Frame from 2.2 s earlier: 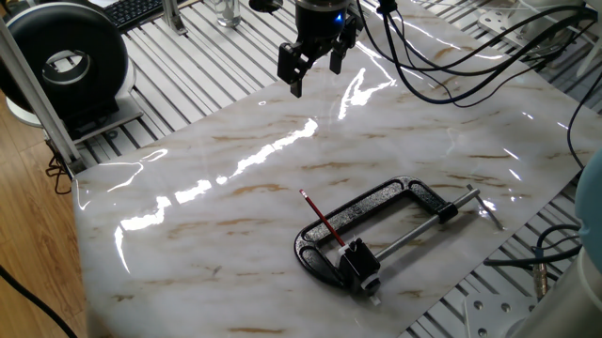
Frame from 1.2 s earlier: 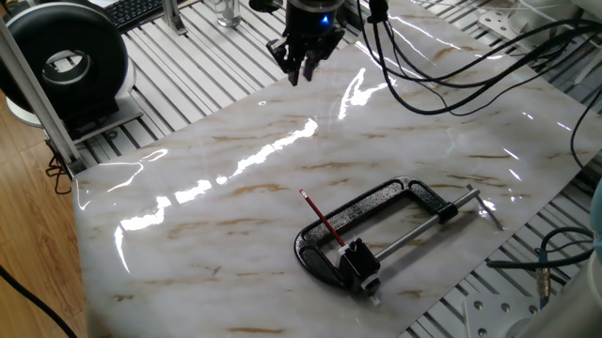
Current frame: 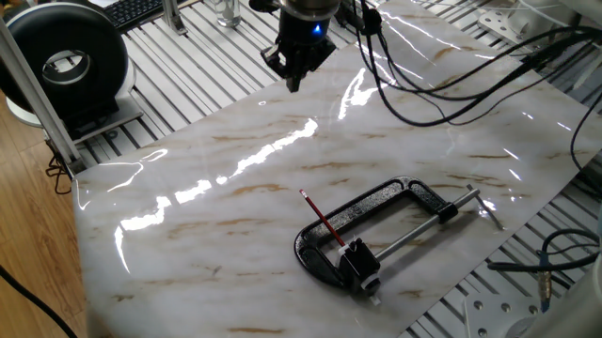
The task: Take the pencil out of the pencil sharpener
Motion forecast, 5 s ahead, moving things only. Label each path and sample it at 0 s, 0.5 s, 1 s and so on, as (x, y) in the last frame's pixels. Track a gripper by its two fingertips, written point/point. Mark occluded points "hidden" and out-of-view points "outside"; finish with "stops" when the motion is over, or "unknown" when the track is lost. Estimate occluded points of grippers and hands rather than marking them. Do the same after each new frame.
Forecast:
gripper: (290, 90)/(291, 90) (291, 106)/(291, 105) (300, 116)/(300, 116) (307, 126)/(308, 126) (311, 131)/(311, 131) (316, 136)/(316, 136) (314, 135)/(315, 135) (309, 134)/(310, 133) (300, 126)/(300, 126) (296, 116)/(296, 115) (296, 106)/(296, 106)

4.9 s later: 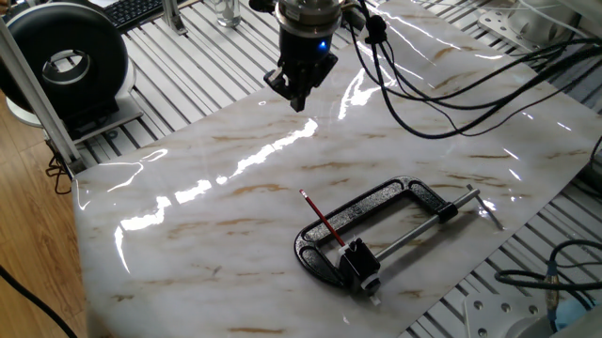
gripper: (296, 108)/(296, 108) (297, 102)/(298, 102) (299, 100)/(299, 100) (299, 100)/(300, 100) (301, 100)/(301, 99) (308, 106)/(308, 106) (291, 124)/(297, 122) (263, 147)/(271, 144) (262, 152)/(269, 148) (266, 149)/(273, 146) (268, 148)/(275, 144)

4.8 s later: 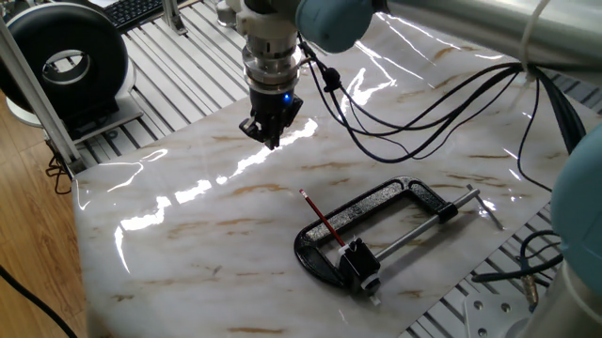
gripper: (267, 149)/(274, 145) (271, 149)/(278, 145) (278, 162)/(289, 156) (290, 178)/(300, 173) (296, 194)/(307, 189) (302, 203)/(313, 197) (307, 207)/(317, 201) (309, 208)/(317, 203) (305, 208)/(315, 202) (306, 207)/(312, 204) (309, 206)/(309, 205)

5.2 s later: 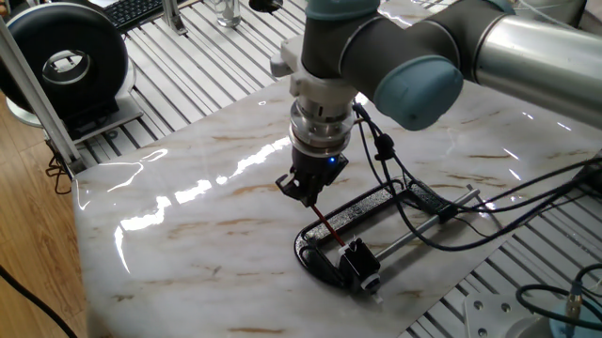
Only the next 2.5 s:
red pencil: (328, 226) (325, 215) (319, 191) (315, 164) (316, 161) (312, 180)
gripper: (308, 203)/(308, 203) (301, 191)/(302, 191) (292, 166)/(292, 165) (288, 142)/(288, 141) (287, 143)/(295, 137) (289, 144)/(299, 136)

